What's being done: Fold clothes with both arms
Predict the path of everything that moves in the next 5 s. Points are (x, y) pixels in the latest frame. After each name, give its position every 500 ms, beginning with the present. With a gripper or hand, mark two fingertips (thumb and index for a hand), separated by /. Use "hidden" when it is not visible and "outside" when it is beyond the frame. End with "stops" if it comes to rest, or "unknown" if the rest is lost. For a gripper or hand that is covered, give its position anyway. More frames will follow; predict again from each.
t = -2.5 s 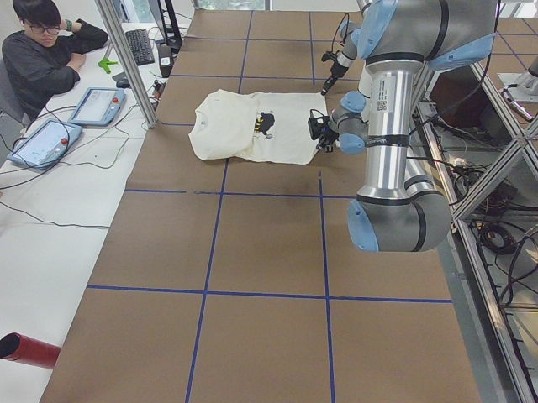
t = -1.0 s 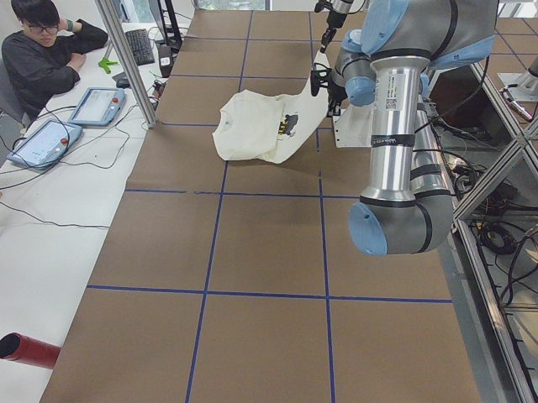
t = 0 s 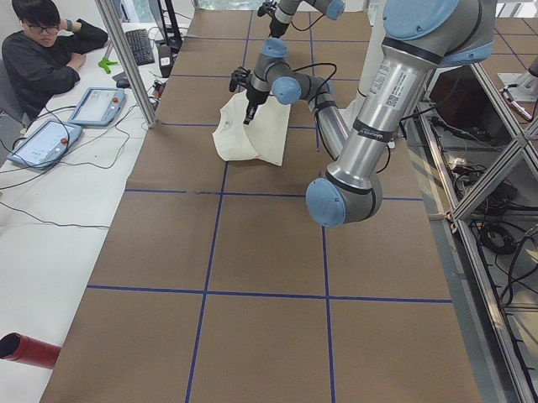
cream T-shirt: (254, 126) (250, 127) (250, 127) (250, 127) (250, 127) (250, 127) (250, 127) (249, 128) (239, 137) (232, 140) (225, 144)
hand on the left: (57, 27)/(52, 22) (57, 27)/(52, 22) (56, 27)/(51, 22) (55, 27)/(50, 21) (58, 21)/(54, 14) (66, 17)/(65, 8) (73, 31)/(74, 24) (79, 40)/(81, 35) (68, 16)/(76, 4) (63, 22)/(65, 12) (57, 28)/(55, 20)
robot's left gripper: (246, 124)/(246, 123) (226, 137)/(226, 137) (218, 151)/(218, 151) (218, 151)/(221, 146) (242, 156)/(250, 141) (271, 163)/(275, 150) (278, 162)/(280, 155) (271, 161)/(271, 161) (228, 172)/(229, 172) (183, 168)/(183, 168) (175, 172)/(176, 170)
robot's right gripper: (267, 54)/(267, 54) (241, 73)/(241, 73) (232, 86)/(232, 86) (230, 87)/(234, 82) (231, 81)/(237, 72) stops

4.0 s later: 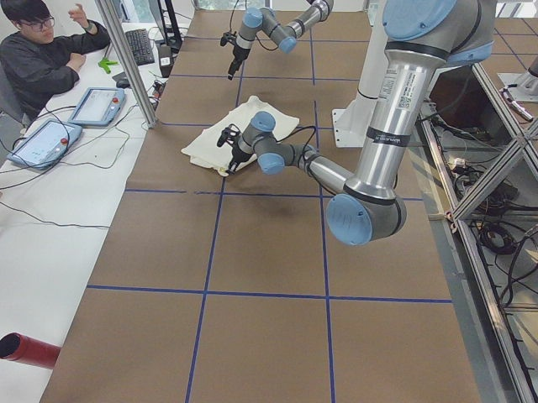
cream T-shirt: (239, 137) (232, 140) (225, 144) (222, 145) (222, 145) (222, 145) (222, 145) (222, 144) (234, 132) (240, 127) (242, 125)
hand on the left: (68, 16)/(76, 4) (63, 22)/(65, 12) (57, 27)/(55, 20) (55, 30)/(50, 23) stops
robot's left gripper: (229, 172)/(229, 172) (183, 168)/(183, 168) (175, 172)/(176, 170) (186, 166)/(196, 152) (197, 164)/(207, 148) (198, 165)/(208, 149) (198, 166)/(208, 150) (198, 167)/(208, 151) (200, 165)/(209, 149) (206, 162)/(215, 146) (238, 149)/(244, 131)
robot's right gripper: (231, 80)/(237, 71) (231, 79)/(237, 70) (232, 80)/(238, 72) (227, 93)/(236, 86) (222, 111)/(230, 106) (231, 121)/(238, 116) (235, 122)/(240, 117) (237, 120)/(238, 119) (251, 107)/(251, 107) (265, 100)/(266, 98) (269, 88)/(274, 82)

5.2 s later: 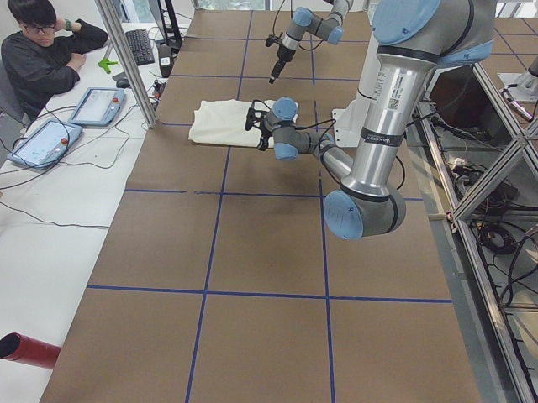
robot's left gripper: (259, 146)/(263, 128) (287, 146)/(287, 135) (293, 147)/(292, 138) (293, 148)/(292, 140) (292, 145)/(292, 142) (292, 141)/(292, 140) stops
robot's right gripper: (271, 84)/(276, 78) (271, 83)/(276, 77) (271, 83)/(276, 77) (271, 83)/(276, 78) (271, 84)/(276, 78) (270, 88)/(276, 83) (270, 98)/(277, 93) (281, 106)/(290, 101) (288, 111)/(298, 106) (286, 117)/(296, 112) (285, 118)/(294, 114)

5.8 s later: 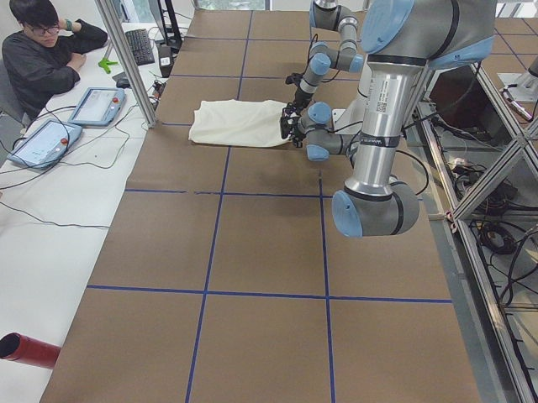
cream T-shirt: (243, 123) (243, 123) (243, 123) (253, 124) (266, 124) (278, 124) (272, 124) (267, 124) (261, 127) stops
robot's left gripper: (291, 139)/(291, 139) (291, 139)/(291, 139) (291, 139)/(291, 139) (293, 131)/(292, 131) (305, 108)/(305, 107) (307, 107)/(307, 106) (278, 107)/(278, 107) (251, 114)/(251, 114) (240, 126)/(240, 125) (238, 135)/(238, 134) (234, 138)/(237, 127)
robot's right gripper: (287, 119)/(296, 115) (287, 120)/(295, 117) (289, 119)/(290, 118) (287, 110)/(288, 110) (305, 84)/(305, 84) (302, 84)/(302, 84) (278, 93)/(279, 92) (264, 97)/(264, 97) (250, 105)/(250, 105) (247, 106)/(247, 106) (241, 104)/(248, 100)

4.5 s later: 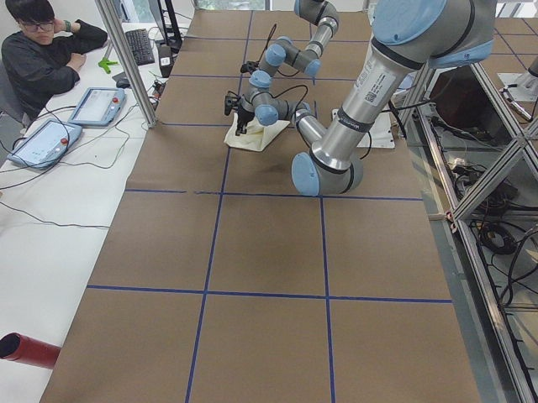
robot's right gripper: (246, 106)/(247, 106) (242, 104)/(249, 99) (251, 108)/(259, 100) (259, 113)/(264, 106) (260, 111)/(261, 108) (247, 101)/(247, 100) (239, 99)/(240, 92) (250, 104)/(252, 95) (260, 110)/(261, 104) (263, 112)/(264, 106) (262, 109)/(262, 109)

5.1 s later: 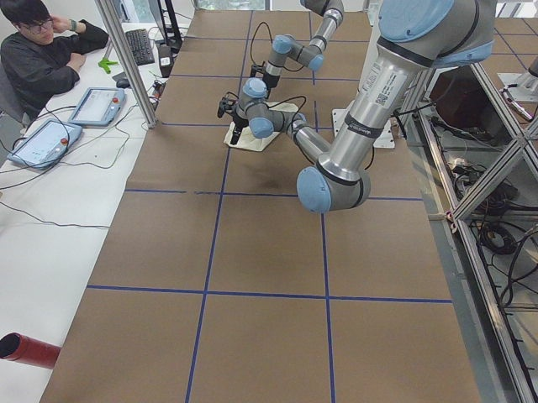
robot's left gripper: (232, 144)/(237, 128) (233, 144)/(238, 128) (237, 138)/(242, 122) (256, 130)/(259, 112) (259, 130)/(263, 111) (261, 130)/(265, 112) (271, 132)/(274, 115) (274, 136)/(277, 122) (276, 134)/(276, 133) (277, 137)/(277, 136) (269, 139)/(272, 126)
robot's right gripper: (261, 108)/(261, 108) (247, 98)/(247, 98) (240, 95)/(240, 93) (232, 86)/(236, 80) stops

